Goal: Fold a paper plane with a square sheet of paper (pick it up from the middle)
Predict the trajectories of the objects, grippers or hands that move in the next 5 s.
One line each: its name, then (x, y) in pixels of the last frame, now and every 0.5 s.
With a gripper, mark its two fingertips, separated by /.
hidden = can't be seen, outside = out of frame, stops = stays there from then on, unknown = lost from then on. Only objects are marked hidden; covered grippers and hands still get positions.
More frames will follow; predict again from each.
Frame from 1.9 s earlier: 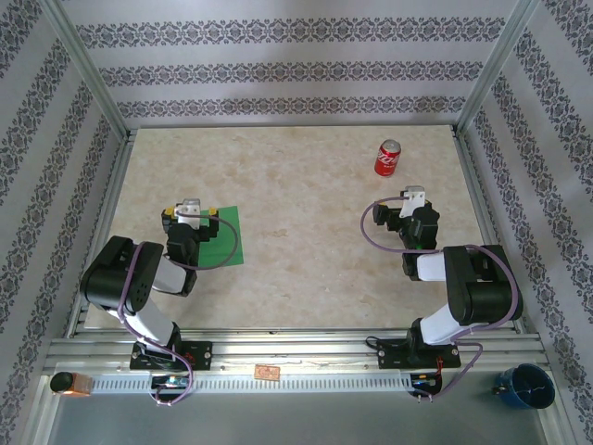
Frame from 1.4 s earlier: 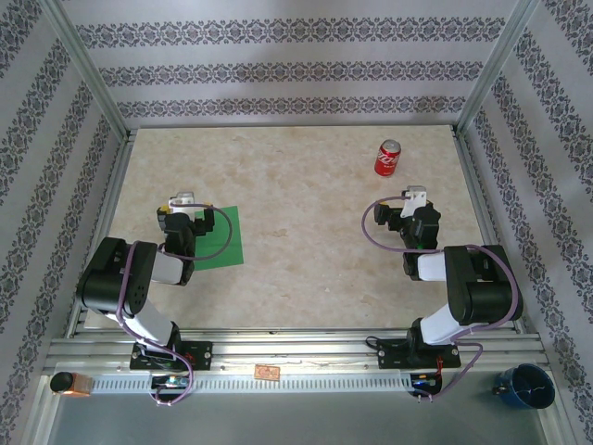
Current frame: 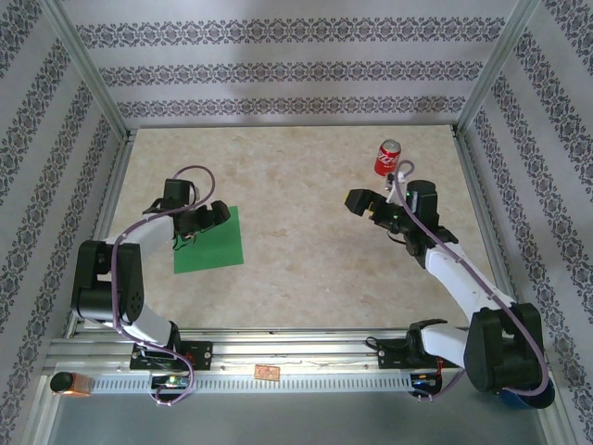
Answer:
green paper sheet: (207, 239) (224, 240) (246, 243) (263, 250) (266, 249) (283, 244) stops
robot's left gripper: (199, 228)/(225, 215) (208, 235)/(234, 224) (249, 237)/(275, 233) (254, 234)/(280, 234) (254, 255)/(280, 258) (278, 252)/(304, 252) (275, 229)/(302, 234) (279, 231)/(305, 238) (276, 241)/(302, 245) (273, 236)/(304, 235) (260, 227)/(293, 226)
robot's right gripper: (346, 196)/(365, 205) (325, 204)/(344, 213) (318, 212)/(339, 222) (328, 226)/(349, 236) (323, 237)/(346, 246) (342, 243)/(367, 254) (333, 246)/(359, 256) (334, 245)/(361, 256) (347, 243)/(373, 257) (357, 239)/(381, 256) (358, 236)/(383, 250)

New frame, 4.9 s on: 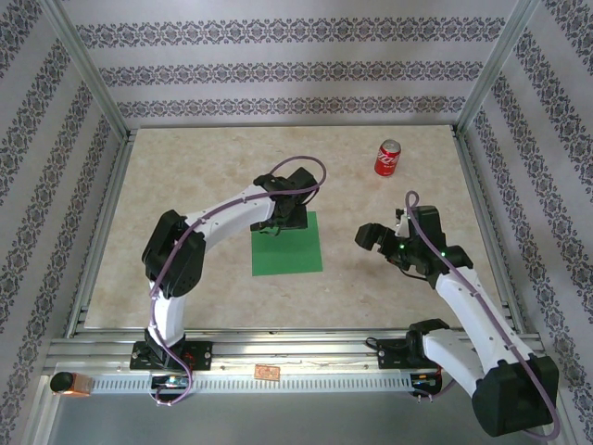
robot's left gripper: (261, 224)/(294, 222) (266, 236)/(297, 234) (276, 236)/(306, 235) (273, 243)/(303, 244) (273, 244)/(304, 244) (275, 241)/(306, 241) (275, 243)/(305, 243) stops

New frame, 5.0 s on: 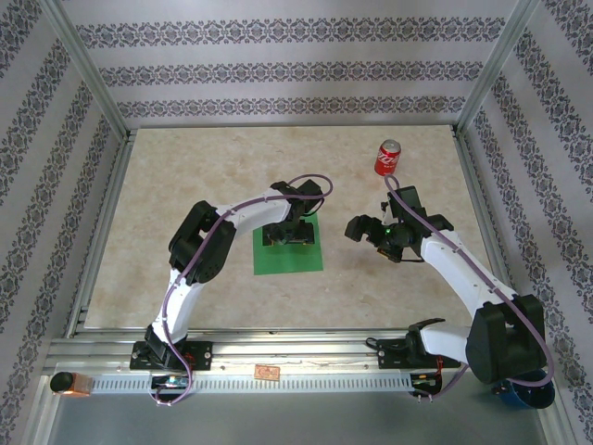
green paper sheet: (287, 242) (292, 241) (296, 240) (300, 239) (308, 242) (312, 244) (306, 245) stops
robot's left gripper: (273, 245)/(302, 244) (276, 244)/(301, 243) (281, 244)/(295, 244) (297, 236)/(308, 235) (315, 241)/(324, 237) (299, 248)/(311, 243) (289, 248)/(304, 242) (285, 249)/(300, 245) stops
robot's right gripper: (349, 235)/(376, 250) (349, 235)/(375, 250) (355, 232)/(383, 248) (365, 231)/(392, 249) (363, 220)/(383, 238) (338, 221)/(358, 237) (335, 222)/(356, 239) (330, 222)/(352, 237) stops

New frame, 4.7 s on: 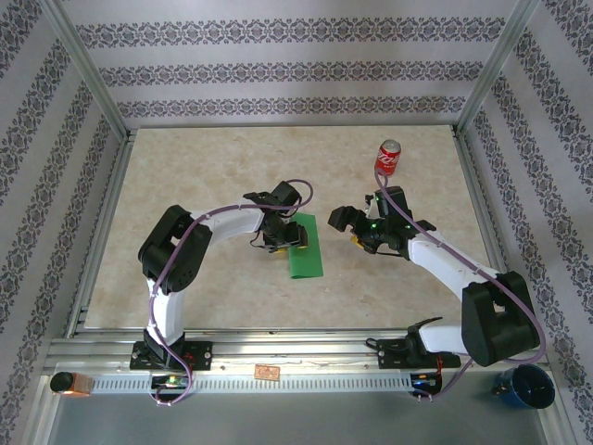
robot's right gripper: (330, 222)/(350, 238) (330, 229)/(347, 242) (329, 230)/(346, 244) (330, 233)/(342, 242) (326, 239)/(332, 244) (316, 247)/(317, 248) (315, 247)/(315, 248) (315, 244)/(316, 245) (327, 235)/(329, 236) stops

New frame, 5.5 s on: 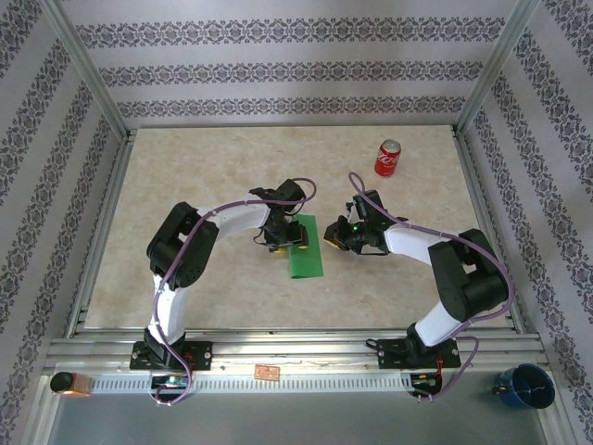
robot's left gripper: (283, 253)/(301, 251) (283, 253)/(301, 250) (283, 253)/(301, 250) (283, 253)/(301, 250) (284, 252)/(302, 249) (284, 253)/(295, 251) (301, 241)/(304, 240) (297, 252)/(297, 252) (296, 252)/(297, 252) (297, 261)/(297, 261) (299, 261)/(299, 261)
robot's right gripper: (324, 238)/(326, 239) (324, 238)/(326, 240) (315, 246)/(315, 246) (310, 240)/(310, 241) (312, 246)/(312, 246) stops

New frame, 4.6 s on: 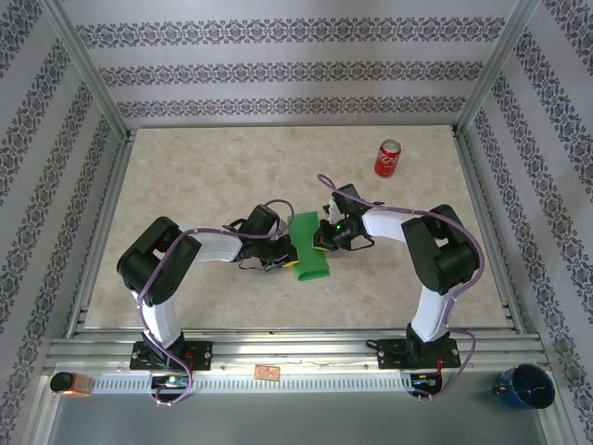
robot's left gripper: (297, 261)/(297, 261) (302, 260)/(302, 260) (297, 268)/(298, 268) (303, 264)/(303, 264) (301, 275)/(301, 275) (300, 279)/(300, 279) (297, 285)/(297, 285) (299, 252)/(299, 252) (301, 245)/(301, 245) (299, 246)/(300, 245) (297, 235)/(297, 234)

